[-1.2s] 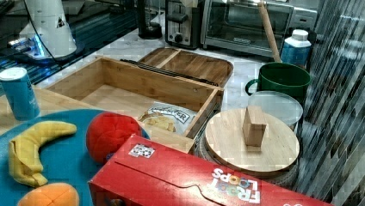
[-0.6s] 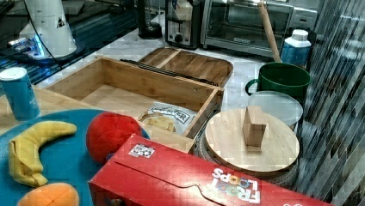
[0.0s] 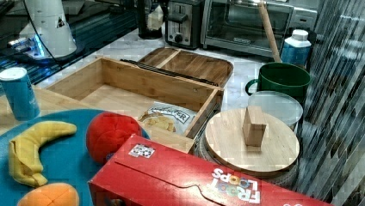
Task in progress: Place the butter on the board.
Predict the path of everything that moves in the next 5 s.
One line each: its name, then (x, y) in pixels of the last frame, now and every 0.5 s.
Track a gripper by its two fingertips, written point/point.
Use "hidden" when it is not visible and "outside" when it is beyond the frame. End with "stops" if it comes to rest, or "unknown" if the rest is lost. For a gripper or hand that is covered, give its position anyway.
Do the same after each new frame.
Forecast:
pale butter block: (156, 18) (155, 27) (154, 37) (155, 45) (159, 52) (161, 55) stops
black robot gripper: (148, 18)/(164, 20) (147, 27)/(162, 30) (146, 36)/(161, 40) (148, 44)/(162, 48) (151, 51)/(165, 55) (151, 53)/(169, 58) (147, 51)/(174, 57) stops

